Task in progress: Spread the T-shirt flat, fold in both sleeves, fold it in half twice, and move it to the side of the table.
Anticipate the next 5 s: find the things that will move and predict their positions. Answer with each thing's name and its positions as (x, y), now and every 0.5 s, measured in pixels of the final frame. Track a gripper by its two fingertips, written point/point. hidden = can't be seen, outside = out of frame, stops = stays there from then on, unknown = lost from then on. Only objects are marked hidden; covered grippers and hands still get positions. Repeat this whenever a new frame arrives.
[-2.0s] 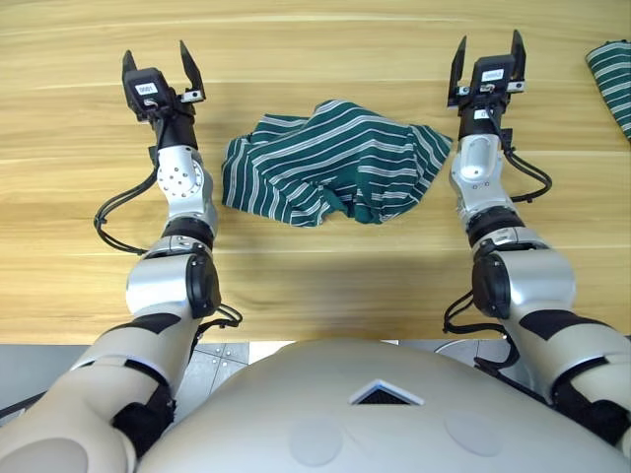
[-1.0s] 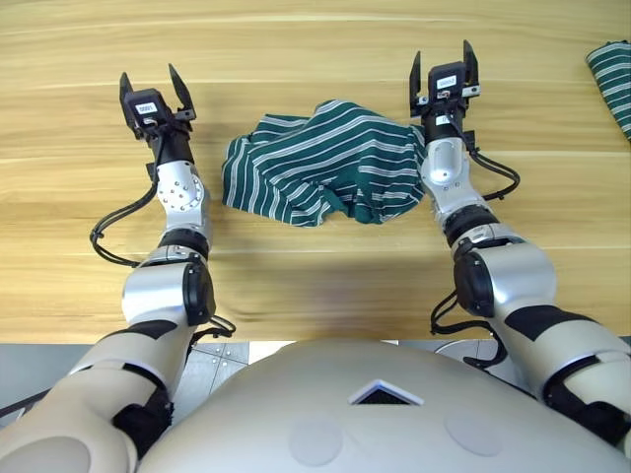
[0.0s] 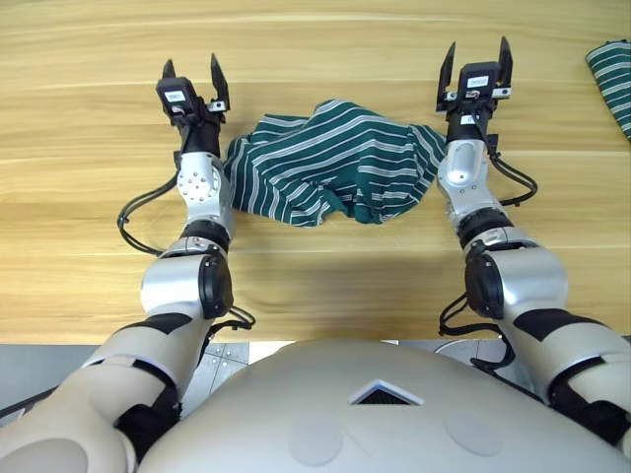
left gripper: (171, 59)/(213, 53) (207, 116)/(238, 127) (243, 172)/(264, 201) (274, 195)/(284, 230) (289, 187)/(293, 221) (286, 190)/(290, 220) (286, 191)/(291, 218) (293, 194)/(294, 212) (293, 192)/(293, 201) (275, 181)/(276, 187) (259, 177)/(260, 182)
right gripper: (455, 41)/(504, 36) (444, 112)/(479, 96) (433, 183)/(455, 155) (424, 204)/(440, 171) (419, 198)/(435, 165) (418, 197)/(434, 165) stops

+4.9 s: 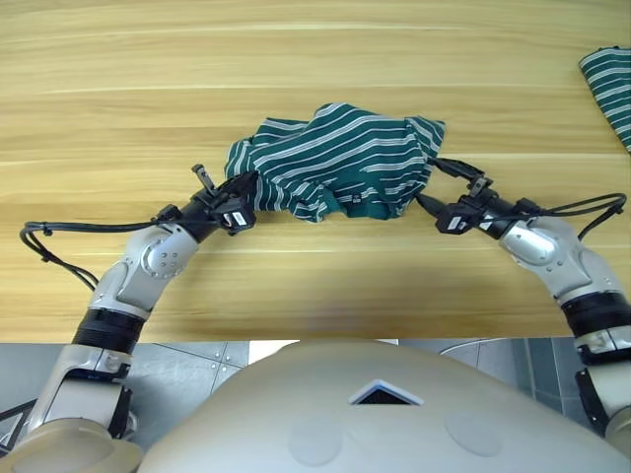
left gripper: (257, 171)/(258, 176) (268, 199)/(268, 204) (269, 189)/(273, 204) (271, 181)/(276, 201) (271, 180)/(272, 187) (264, 180)/(264, 185) (264, 179)/(265, 184) (262, 177)/(263, 182) (260, 175)/(261, 180) stops
right gripper: (414, 194)/(427, 160) (423, 210)/(438, 178) (425, 208)/(439, 176) (426, 207)/(440, 174) (425, 202)/(438, 169) (418, 184)/(428, 152) (413, 191)/(421, 160) (419, 181)/(430, 147) (424, 171)/(438, 134) (428, 165)/(443, 129) (429, 163)/(440, 135)

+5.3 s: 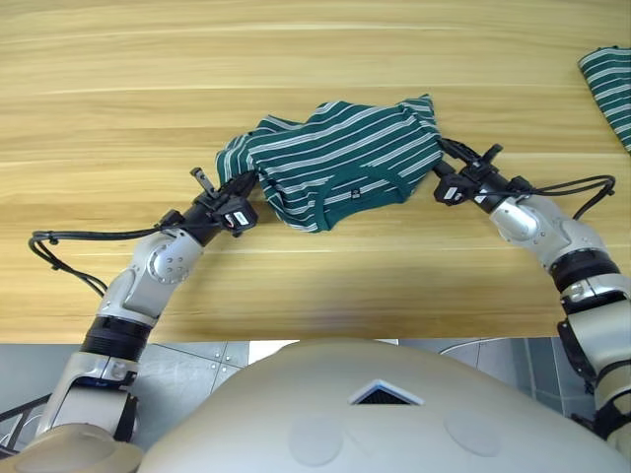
green striped T-shirt: (332, 160) (333, 159) (334, 158) (340, 156) (349, 132) (313, 55) (322, 91) (330, 127) (337, 157) (337, 157) (328, 163)
left gripper: (256, 171)/(257, 176) (255, 171)/(256, 176) (254, 170)/(255, 175) (246, 167)/(249, 173) (214, 156)/(225, 168) outside outside outside (208, 221)/(222, 233) (240, 174)/(263, 198) (248, 165)/(269, 193)
right gripper: (430, 162)/(439, 139) (434, 154)/(442, 138) (440, 147)/(446, 137) (458, 140)/(462, 132) (513, 126)/(522, 116) outside outside outside (452, 227)/(456, 217) (458, 195)/(471, 179) (446, 170)/(459, 152)

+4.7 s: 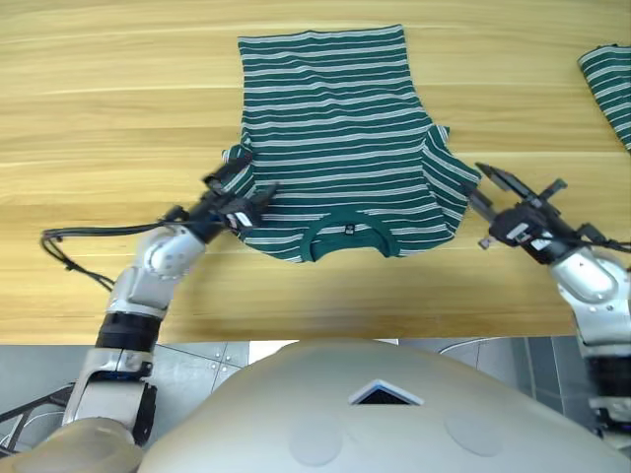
green striped T-shirt: (337, 157) (321, 167) (309, 174) (309, 174) (309, 174) (309, 174) (309, 174) (309, 174) (309, 174) (312, 173) (316, 171)
left gripper: (252, 155)/(279, 183) (245, 172)/(263, 200) (223, 168)/(240, 197) (169, 214)/(192, 239) (173, 208)/(190, 235) (168, 179)/(181, 213) (167, 171)/(178, 207) (172, 178)/(178, 205) (174, 183)/(178, 197) (196, 181)/(199, 187) (228, 177)/(231, 181)
right gripper: (460, 182)/(476, 164) (436, 163)/(448, 145) (417, 143)/(426, 127) (424, 122)/(435, 106) (426, 121)/(438, 105) (427, 122)/(440, 106) (430, 123)/(442, 108) (432, 124)/(444, 109) (436, 123)/(448, 108) (445, 123)/(459, 109) (450, 123)/(464, 110)

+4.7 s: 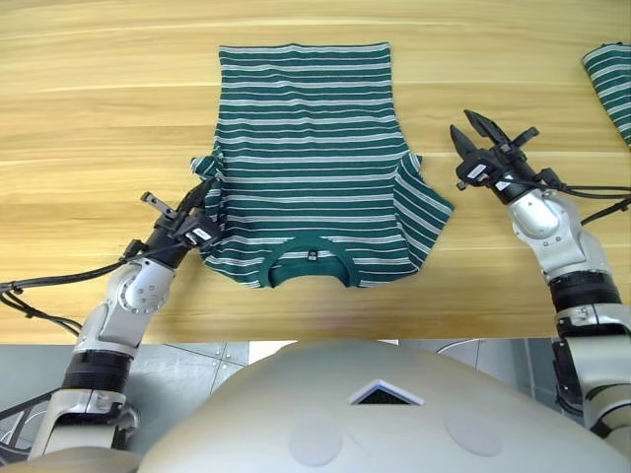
green striped T-shirt: (314, 171) (317, 171) (319, 172) (319, 177) (318, 181) (311, 184) (306, 188) stops
left gripper: (211, 179)/(214, 183) (239, 175)/(242, 179) (256, 180)/(263, 188) (256, 198)/(271, 217) (249, 213)/(273, 239) (220, 221)/(246, 239) (201, 160)/(240, 187) (194, 110)/(236, 142) (198, 108)/(239, 140) (202, 106)/(243, 138) (210, 113)/(250, 144)
right gripper: (451, 124)/(464, 110) (450, 123)/(464, 109) (448, 123)/(462, 109) (444, 125)/(458, 110) (441, 124)/(455, 109) (441, 115)/(455, 99) (466, 239)/(472, 227) (447, 207)/(452, 195) (439, 218)/(443, 205) (432, 229)/(435, 215) (425, 222)/(424, 214)

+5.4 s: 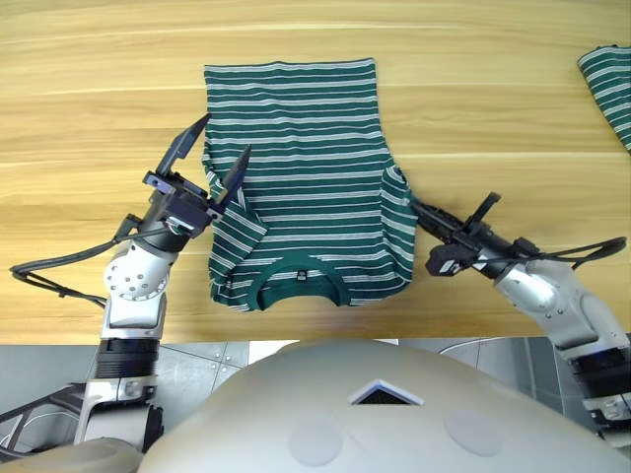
left gripper: (210, 113)/(250, 145) (211, 114)/(251, 146) (219, 120)/(257, 152) (224, 122)/(261, 154) (232, 118)/(269, 149) (235, 117)/(270, 148) (238, 120)/(271, 150) (224, 119)/(256, 148) (218, 118)/(249, 146) (218, 112)/(250, 139) (221, 111)/(253, 138)
right gripper: (410, 208)/(409, 201) (392, 203)/(391, 196) (408, 225)/(408, 218) (391, 212)/(391, 205) (361, 222)/(360, 216) (351, 221)/(352, 211) (359, 231)/(367, 210) (375, 243)/(384, 219) (386, 246)/(395, 222) (377, 256)/(383, 235) (380, 239)/(386, 217)

